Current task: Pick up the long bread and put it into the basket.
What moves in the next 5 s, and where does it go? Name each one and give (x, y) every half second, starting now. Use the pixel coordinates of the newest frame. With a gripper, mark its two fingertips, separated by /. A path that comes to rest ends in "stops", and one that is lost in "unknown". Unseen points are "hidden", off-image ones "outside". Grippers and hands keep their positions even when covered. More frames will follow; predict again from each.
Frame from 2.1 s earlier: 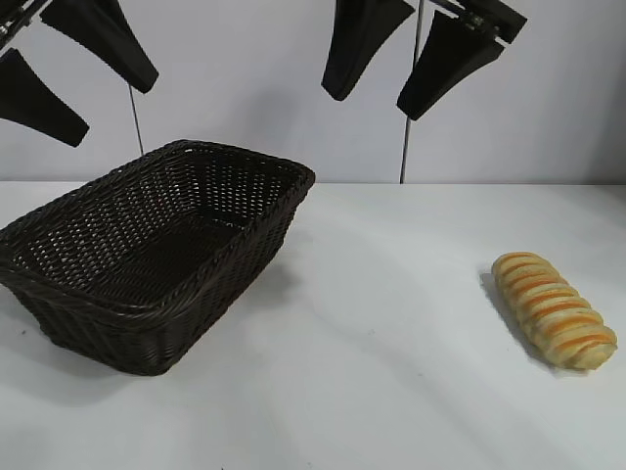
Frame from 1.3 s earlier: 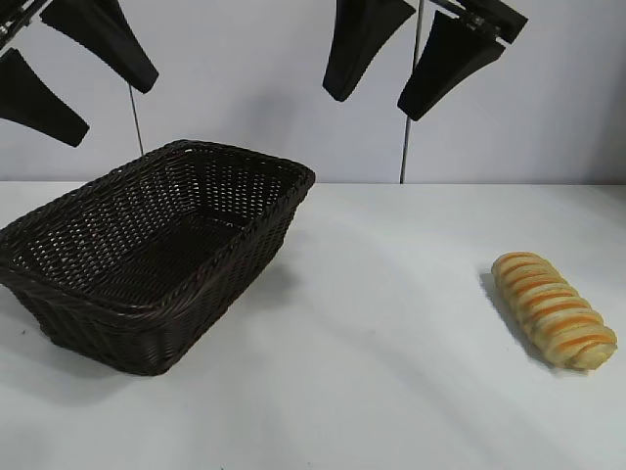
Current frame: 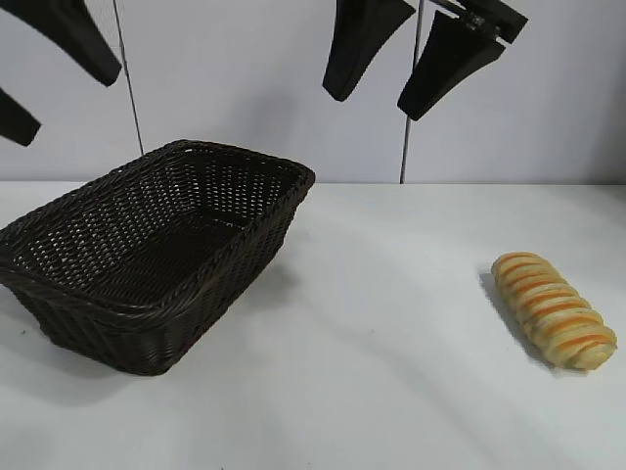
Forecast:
dark wicker basket: (155, 255) (155, 255) (155, 255) (155, 255) (155, 255) (164, 255) (173, 255) (176, 245) (165, 209) (181, 221) (188, 220)
left gripper: (32, 136)/(113, 76) (0, 160)/(60, 118) (0, 166)/(36, 130) (0, 208)/(46, 177) (1, 251)/(67, 223) (18, 269)/(68, 246) (35, 286)/(69, 269) (38, 288)/(61, 276) (6, 250)/(27, 241) (20, 241)/(42, 232) (43, 217)/(65, 210)

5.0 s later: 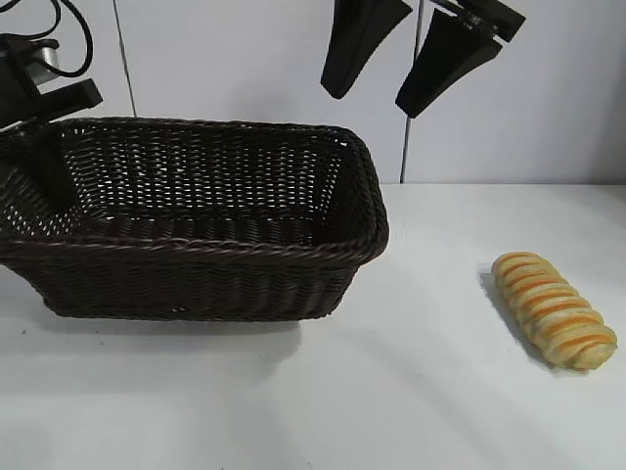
dark wicker basket: (189, 219) (188, 251) (189, 265) stops
left gripper: (45, 215)/(66, 208) (61, 245)/(82, 238) (69, 261)/(90, 255) (42, 264)/(113, 248) (23, 223)/(108, 202) (12, 165)/(91, 142) (17, 112)/(96, 77) (50, 120)/(124, 68) (55, 124)/(128, 71) (68, 118)/(140, 67) (87, 115)/(160, 65)
right gripper: (333, 93)/(406, 113) (333, 93)/(406, 113) (332, 92)/(405, 112) (330, 91)/(404, 109) (330, 90)/(403, 109) (330, 90)/(403, 109) (330, 90)/(403, 109) (332, 91)/(405, 110) (336, 93)/(409, 110) (370, 103)/(443, 110) (432, 116)/(505, 107)

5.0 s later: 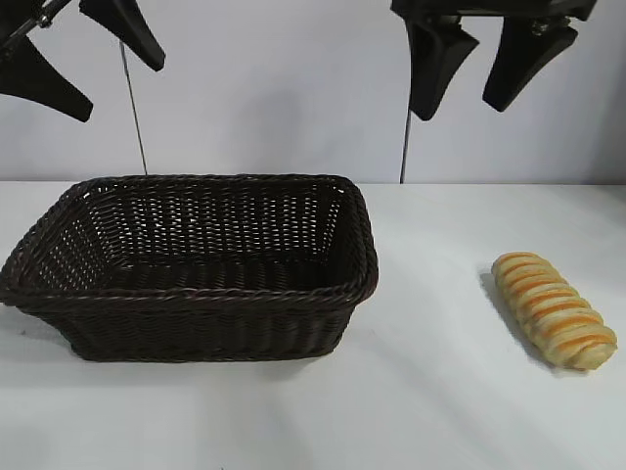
long striped bread: (554, 310) (554, 310) (554, 310) (554, 310) (555, 310) (557, 309) (556, 261) (524, 202) (466, 174) (366, 183) (319, 204)
left gripper: (88, 115)/(160, 65) (79, 118)/(154, 71) (79, 118)/(154, 71) (79, 118)/(154, 71) (79, 118)/(154, 71) (79, 118)/(154, 71) (79, 118)/(154, 71) (78, 119)/(152, 73) (75, 121)/(149, 77) stops
right gripper: (424, 117)/(496, 108) (513, 117)/(588, 112) (538, 161)/(614, 158) (529, 250)/(602, 246) (531, 300)/(599, 295) (540, 306)/(586, 299) (547, 258)/(575, 252) (516, 199)/(544, 192) (459, 172)/(488, 165) (359, 182)/(388, 174) (308, 193)/(348, 189)

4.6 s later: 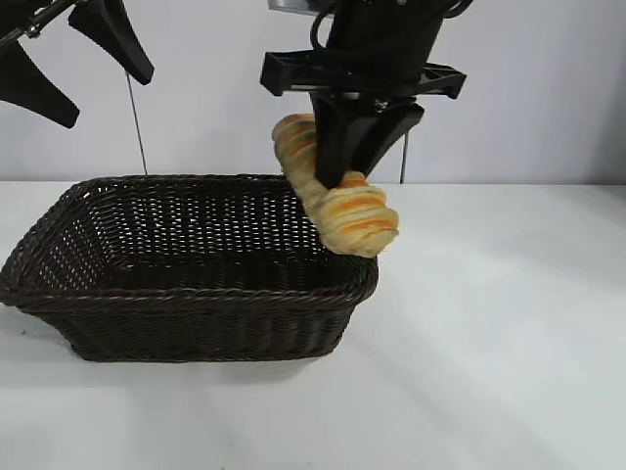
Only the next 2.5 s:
long striped bread: (335, 186) (313, 211) (292, 236) (271, 261) stops
right gripper: (329, 185)/(358, 177) (299, 196)/(344, 193) (270, 208)/(330, 209) (241, 219)/(316, 225) (291, 145)/(357, 156) (312, 128)/(377, 142)

